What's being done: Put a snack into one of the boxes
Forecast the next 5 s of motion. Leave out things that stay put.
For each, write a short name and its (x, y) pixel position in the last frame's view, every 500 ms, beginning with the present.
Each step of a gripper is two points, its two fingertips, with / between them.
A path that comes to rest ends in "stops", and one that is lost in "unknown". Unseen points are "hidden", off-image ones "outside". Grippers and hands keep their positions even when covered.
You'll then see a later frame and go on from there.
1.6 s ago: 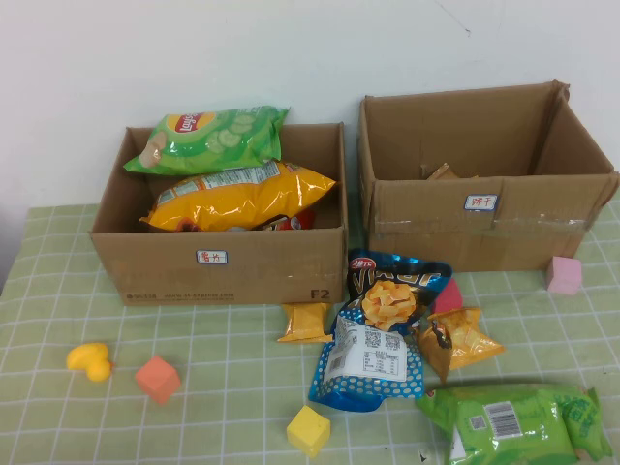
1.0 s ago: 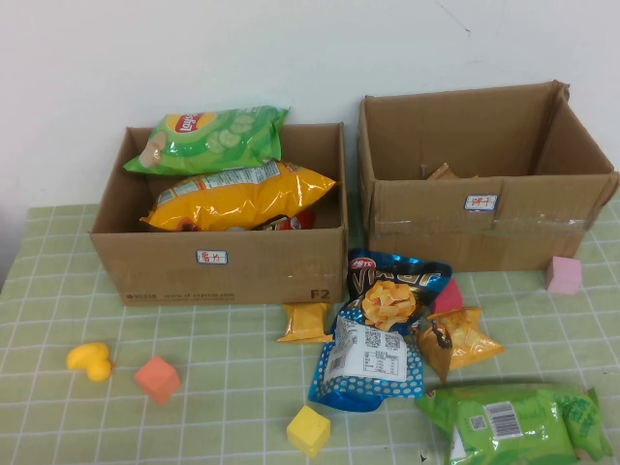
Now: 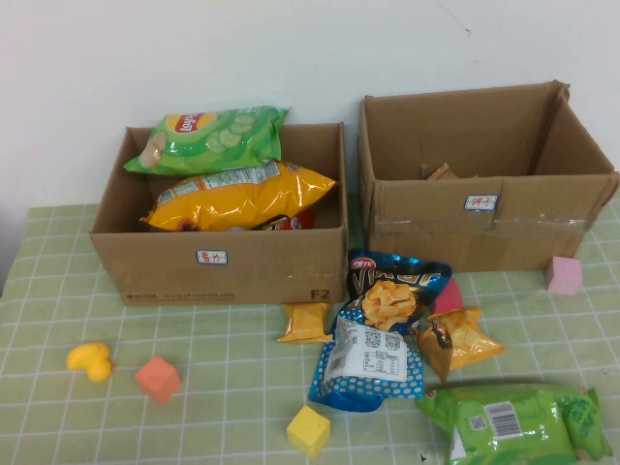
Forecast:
green chip bag: (513, 424) (513, 424) (513, 424) (513, 424) (513, 426) (527, 437) (482, 364) (397, 236) (312, 108) (300, 104) (305, 131)
robot's right gripper: outside outside outside outside outside/(513, 404) outside/(471, 414) (440, 353)/(440, 351) (351, 70)/(352, 69) (327, 16)/(328, 16) (345, 103)/(346, 103) (337, 131)/(338, 131)

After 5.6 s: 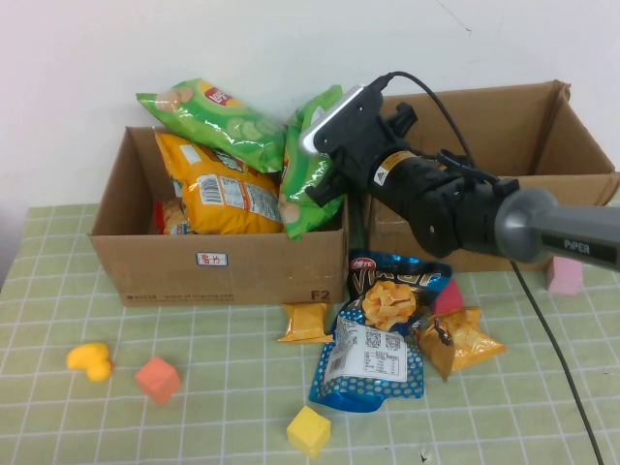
robot's right gripper: (327, 135)/(327, 134) (324, 155)/(337, 142) (340, 102)/(365, 84) (483, 16)/(483, 16) outside outside (460, 360)/(498, 329) (406, 354)/(442, 335) (425, 344)/(457, 332) (442, 351)/(473, 336) (441, 355)/(465, 344)

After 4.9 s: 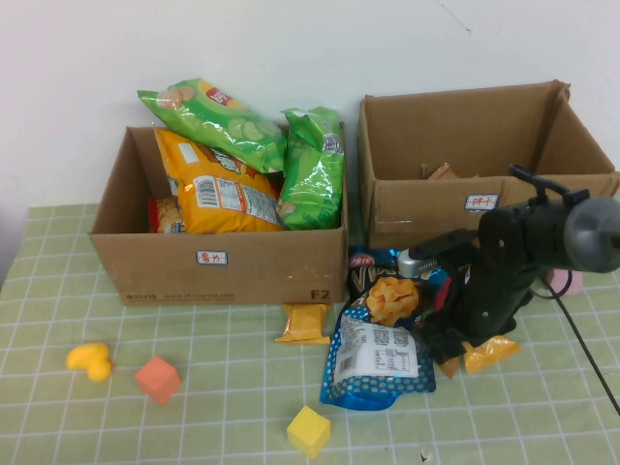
small brown-orange snack packet: (443, 346) (448, 272) hidden hidden hidden hidden hidden hidden hidden hidden hidden
small orange snack packet: (478, 337) (478, 337) (478, 337) (478, 337) (478, 337) (477, 332) (476, 309) (474, 286) (479, 221) (488, 129) (472, 154)
robot's right gripper: (439, 354)/(469, 341) (458, 311)/(461, 309) (471, 135)/(474, 133) (456, 157)/(499, 148) (517, 180)/(518, 179) (508, 344)/(529, 333) (461, 348)/(500, 333) (477, 336)/(479, 335) (505, 182)/(506, 182) (510, 90)/(514, 88) (504, 73)/(514, 72)

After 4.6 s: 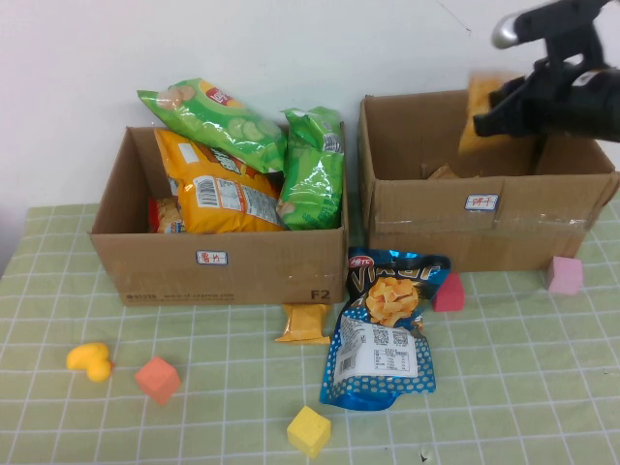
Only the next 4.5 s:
small orange snack packet: (489, 110) (468, 164) (459, 186) stops
robot's right gripper: (494, 101)/(510, 95) (529, 44)/(532, 43) outside outside outside outside outside stops

